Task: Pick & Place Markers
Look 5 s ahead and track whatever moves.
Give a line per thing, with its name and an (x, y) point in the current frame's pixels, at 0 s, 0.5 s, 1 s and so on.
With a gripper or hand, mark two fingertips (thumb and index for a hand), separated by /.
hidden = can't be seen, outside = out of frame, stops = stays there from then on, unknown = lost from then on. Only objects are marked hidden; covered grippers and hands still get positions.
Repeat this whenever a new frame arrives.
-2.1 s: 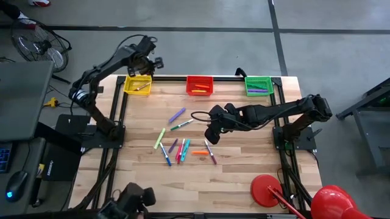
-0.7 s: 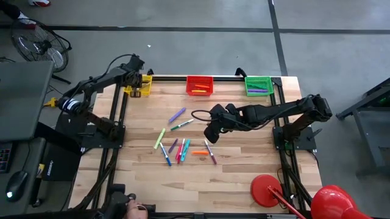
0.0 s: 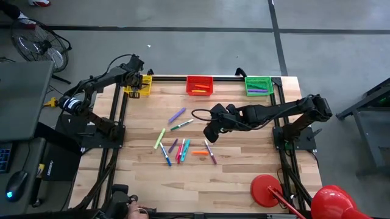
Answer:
robot's left gripper: (140, 84)/(141, 82) (141, 84)/(141, 83) (141, 85)/(142, 82) (142, 83)/(144, 79) (146, 75)/(149, 72) (154, 85)/(158, 85) (158, 99)/(162, 100) (167, 113)/(170, 117) (176, 120)/(178, 125) (180, 118)/(181, 123) (181, 120)/(183, 125)
robot's right gripper: (207, 125)/(212, 120) (207, 125)/(212, 121) (207, 125)/(211, 121) (207, 126)/(211, 121) (207, 127)/(211, 122) (207, 129)/(211, 124) (208, 132)/(211, 127) (215, 134)/(217, 128) (218, 137)/(221, 131) (220, 142)/(223, 137) (220, 145)/(222, 140)

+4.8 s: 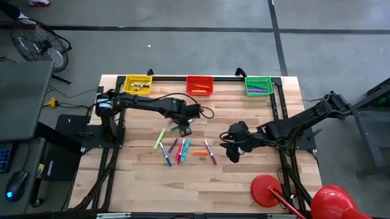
white marker with green cap: (182, 125) (182, 125) (182, 125) (182, 125) (182, 125) (182, 124) (184, 124) (185, 123) (180, 103) (165, 79) (155, 60)
robot's left gripper: (182, 118)/(184, 123) (179, 121)/(181, 125) (180, 120)/(181, 125) (180, 124)/(181, 128) (181, 127)/(181, 128) (181, 128)/(181, 128) (184, 127)/(184, 128) (184, 123)/(184, 124) (177, 103)/(177, 104) (164, 79)/(164, 80) (155, 62)/(156, 62)

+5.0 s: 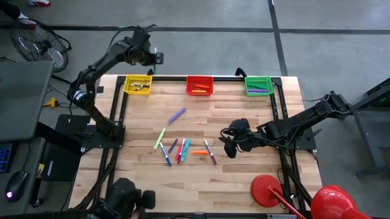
white marker with green cap: (155, 60) (145, 72) (139, 79) (140, 82) (140, 83) stops
hand on the left: (138, 213)/(135, 206) outside outside (146, 214)/(132, 208) (144, 212)/(132, 207) (144, 211)/(132, 206) (145, 212)/(133, 206) (146, 213)/(134, 207) stops
robot's left gripper: (155, 62)/(156, 62) (142, 71)/(143, 70) (139, 80)/(140, 79) (140, 82)/(140, 81) (140, 84)/(140, 83) (138, 87)/(138, 85) (140, 87)/(140, 85) (142, 84)/(142, 82) (142, 83)/(142, 81) (140, 84)/(140, 82) (139, 86)/(140, 80)

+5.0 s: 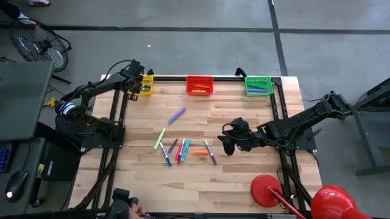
hand on the left: (148, 215)/(134, 204) (141, 218)/(138, 209) outside outside outside outside outside outside outside outside outside
robot's left gripper: (139, 86)/(140, 80) (144, 84)/(146, 79) (152, 84)/(156, 81) (161, 87)/(165, 86) (161, 90)/(164, 91) (163, 107)/(165, 110) (160, 127)/(161, 132) (156, 141)/(156, 148) (154, 147)/(153, 154) stops
robot's right gripper: (218, 137)/(221, 134) (218, 137)/(221, 134) (218, 139)/(221, 135) (218, 141)/(221, 137) (220, 143)/(223, 138) (215, 148)/(218, 144) (209, 148)/(213, 144) (209, 152)/(214, 148) (211, 155)/(216, 151) (209, 156)/(214, 153) (208, 158)/(213, 154)

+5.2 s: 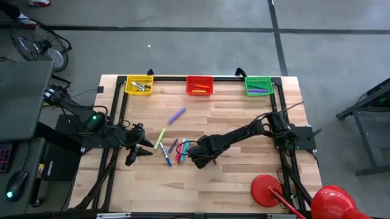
white marker with maroon cap: (210, 152) (209, 153) (210, 155) (206, 141) (201, 128) (197, 115) (193, 114) (189, 115) stops
robot's left gripper: (154, 147)/(153, 153) (153, 146)/(152, 153) (153, 146)/(152, 153) (156, 142)/(155, 149) (168, 134)/(168, 141) (186, 118)/(187, 124) (191, 111)/(192, 117) (191, 109)/(191, 115) (191, 110)/(191, 115) stops
robot's right gripper: (208, 159)/(213, 156) (211, 160)/(212, 159) (214, 160)/(214, 160) (216, 152)/(216, 152) (210, 133)/(211, 133) (201, 119)/(201, 119) (197, 117)/(198, 117) (191, 118)/(191, 118) stops

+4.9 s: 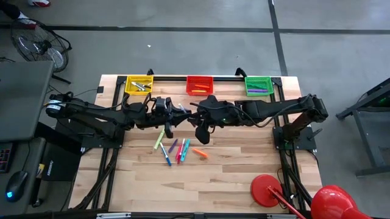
white marker with maroon cap: (187, 114) (187, 114) (182, 105) (171, 89) (156, 76) (149, 78) (143, 80) (140, 79) (138, 80) (139, 82) (140, 84)
hand on the left: outside outside outside outside outside outside (118, 213)/(113, 205) (121, 206)/(115, 196) (121, 203)/(115, 191) stops
robot's left gripper: (191, 112)/(191, 114) (191, 111)/(191, 112) (186, 99)/(186, 100) (175, 85)/(175, 86) (157, 71)/(158, 71) (148, 72)/(149, 73) (142, 74)/(142, 75) (142, 77)/(142, 78) (142, 78)/(142, 79) (145, 80)/(145, 81) (143, 83)/(143, 83)
robot's right gripper: (188, 119)/(189, 117) (191, 117)/(193, 110) (214, 106)/(218, 100) (222, 109)/(226, 103) (223, 105)/(227, 99) stops

